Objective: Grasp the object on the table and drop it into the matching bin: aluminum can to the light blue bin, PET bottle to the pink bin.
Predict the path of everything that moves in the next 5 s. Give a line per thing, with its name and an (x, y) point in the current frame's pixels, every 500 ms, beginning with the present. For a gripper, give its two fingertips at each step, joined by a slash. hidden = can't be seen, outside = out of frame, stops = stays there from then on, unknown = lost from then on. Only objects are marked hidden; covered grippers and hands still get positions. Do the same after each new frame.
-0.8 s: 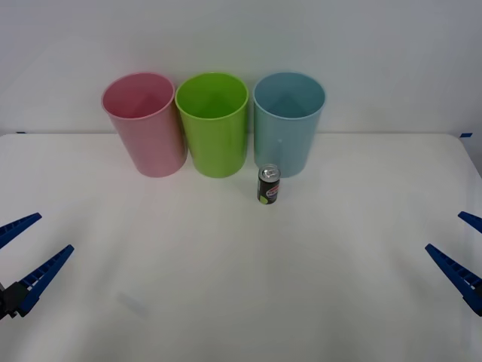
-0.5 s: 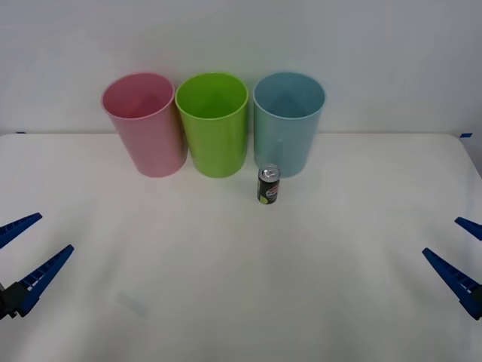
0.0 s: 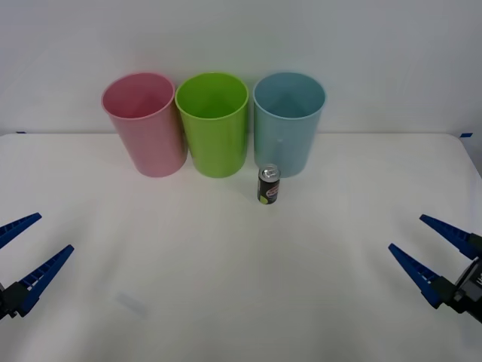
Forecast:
robot's right gripper: (398, 245)/(427, 218) (359, 238)/(390, 212) (324, 229)/(357, 205) (293, 217)/(326, 195) (271, 207)/(304, 187) (260, 197)/(293, 178) (248, 192)/(282, 174) (244, 189)/(277, 171) (248, 187)/(270, 174) (257, 181)/(259, 180) (260, 181)/(262, 180)

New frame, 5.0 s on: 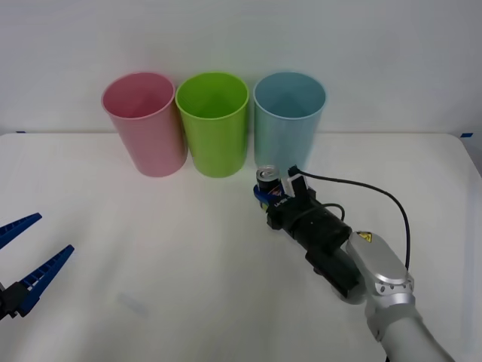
black aluminum can: (269, 189) (279, 184) (294, 164) (313, 119) (318, 73) (314, 46) hidden hidden hidden hidden hidden
robot's right gripper: (260, 181)/(262, 180) (270, 176)/(272, 175) (282, 155)/(284, 154) (301, 106)/(303, 106) (306, 59)/(309, 58) (304, 31)/(307, 30) (299, 32)/(301, 32) (291, 38)/(300, 36) (274, 41)/(316, 34) (283, 49)/(326, 40) (305, 83)/(348, 67)

